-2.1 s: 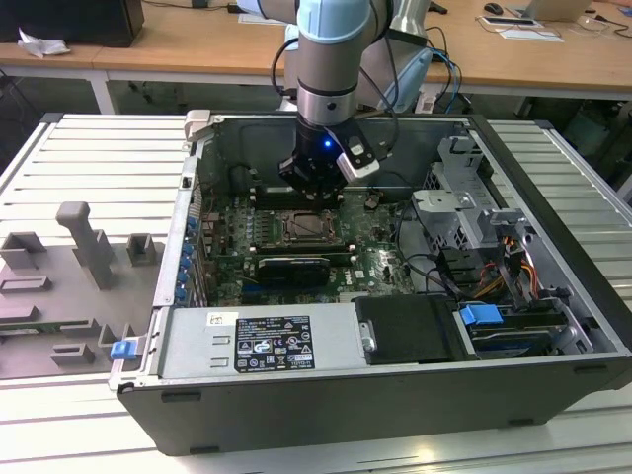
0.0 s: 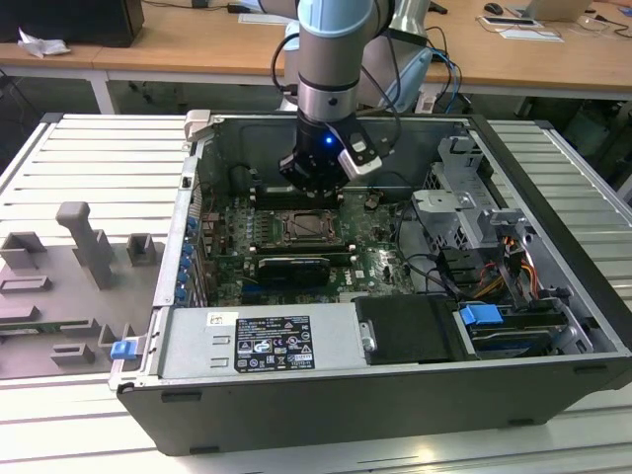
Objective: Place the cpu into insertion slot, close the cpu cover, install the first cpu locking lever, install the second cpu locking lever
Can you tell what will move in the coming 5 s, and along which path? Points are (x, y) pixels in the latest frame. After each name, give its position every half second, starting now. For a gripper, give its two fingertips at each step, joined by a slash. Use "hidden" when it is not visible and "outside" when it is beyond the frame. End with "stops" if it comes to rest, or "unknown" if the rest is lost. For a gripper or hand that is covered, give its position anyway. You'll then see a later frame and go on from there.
gripper: (318, 208)/(318, 208) (318, 210)/(318, 210) (319, 212)/(318, 212) (319, 207)/(319, 207) (320, 201)/(320, 201) (320, 199)/(320, 199) (322, 207)/(322, 207) (323, 210)/(323, 210) (322, 215)/(322, 215) (322, 219)/(322, 219) (323, 223)/(323, 223)

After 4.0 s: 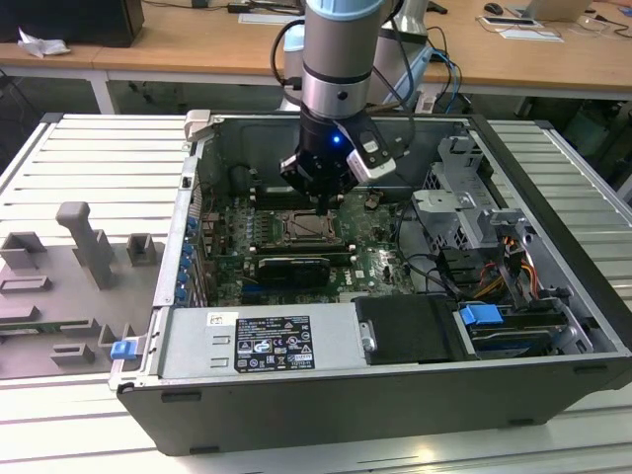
gripper: (322, 215)/(322, 215) (322, 219)/(322, 219) (323, 223)/(323, 223) (321, 227)/(320, 227) (311, 229)/(311, 229) (303, 232)/(303, 232) (301, 235)/(301, 235) (295, 236)/(295, 236) (294, 241)/(293, 241) (289, 243)/(288, 243) (285, 243)/(284, 243)

